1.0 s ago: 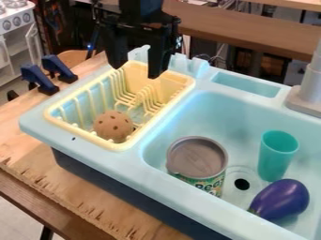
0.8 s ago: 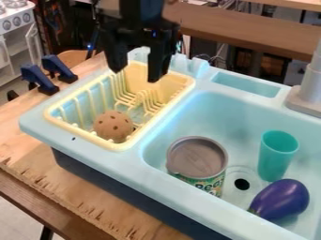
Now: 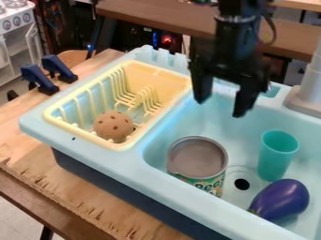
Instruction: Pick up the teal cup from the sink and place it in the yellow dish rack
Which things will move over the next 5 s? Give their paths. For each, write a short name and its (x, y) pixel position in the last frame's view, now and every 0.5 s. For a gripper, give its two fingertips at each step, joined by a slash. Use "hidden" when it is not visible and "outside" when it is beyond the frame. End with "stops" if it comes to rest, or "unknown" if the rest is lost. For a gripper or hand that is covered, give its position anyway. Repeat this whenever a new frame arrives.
teal cup: (276, 155) (276, 155) (274, 155) (271, 154) (273, 156) (270, 151) (278, 144) (233, 88) (187, 72) (141, 55) (121, 60)
black robot gripper: (201, 103)/(238, 116) (223, 119)/(259, 133) (232, 130)/(267, 142) (236, 133)/(271, 147) (237, 134)/(267, 146) (247, 136)/(261, 142) (255, 130)/(265, 133) (208, 75)/(217, 77) (166, 59)/(174, 61) (123, 42)/(131, 45) (103, 48)/(112, 50)

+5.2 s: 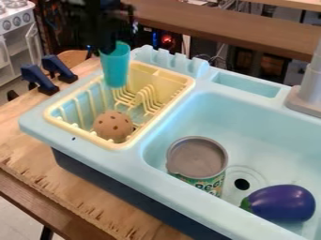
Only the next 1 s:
teal cup: (115, 64) (122, 70) (122, 88)
black robot gripper: (98, 52)/(107, 55) (104, 62)/(114, 62) (104, 70)/(120, 73)

